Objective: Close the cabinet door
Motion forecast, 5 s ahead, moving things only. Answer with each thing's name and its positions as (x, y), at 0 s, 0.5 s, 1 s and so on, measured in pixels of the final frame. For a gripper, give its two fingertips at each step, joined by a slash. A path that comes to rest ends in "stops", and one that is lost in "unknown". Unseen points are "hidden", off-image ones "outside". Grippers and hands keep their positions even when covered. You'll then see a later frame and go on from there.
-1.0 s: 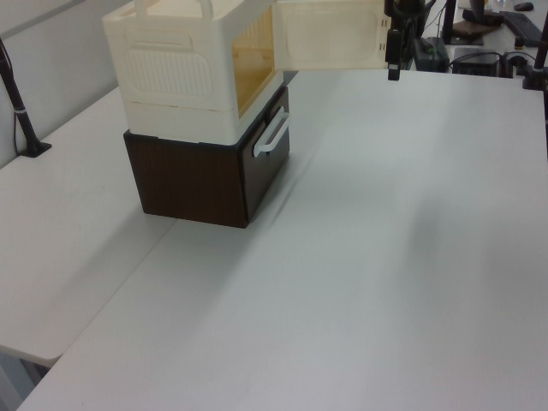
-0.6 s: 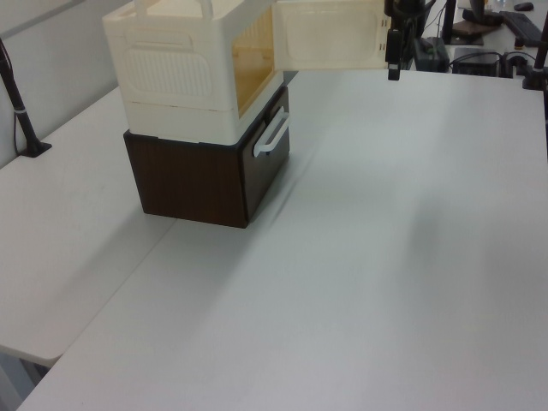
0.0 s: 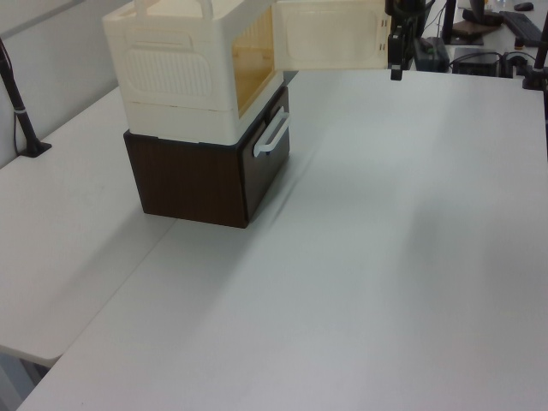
cream plastic cabinet door: (332, 34) (332, 34) (332, 34) (332, 34) (332, 35) (330, 41) (307, 53) (267, 60) (253, 58) stops
gripper: (402, 68)/(397, 78) (399, 73)/(399, 73) (397, 11)/(397, 11) outside outside (356, 12)/(356, 12) (332, 20)/(332, 20) (275, 31)/(275, 31) (277, 34)/(277, 34) (335, 69)/(335, 69) (388, 71)/(387, 73)

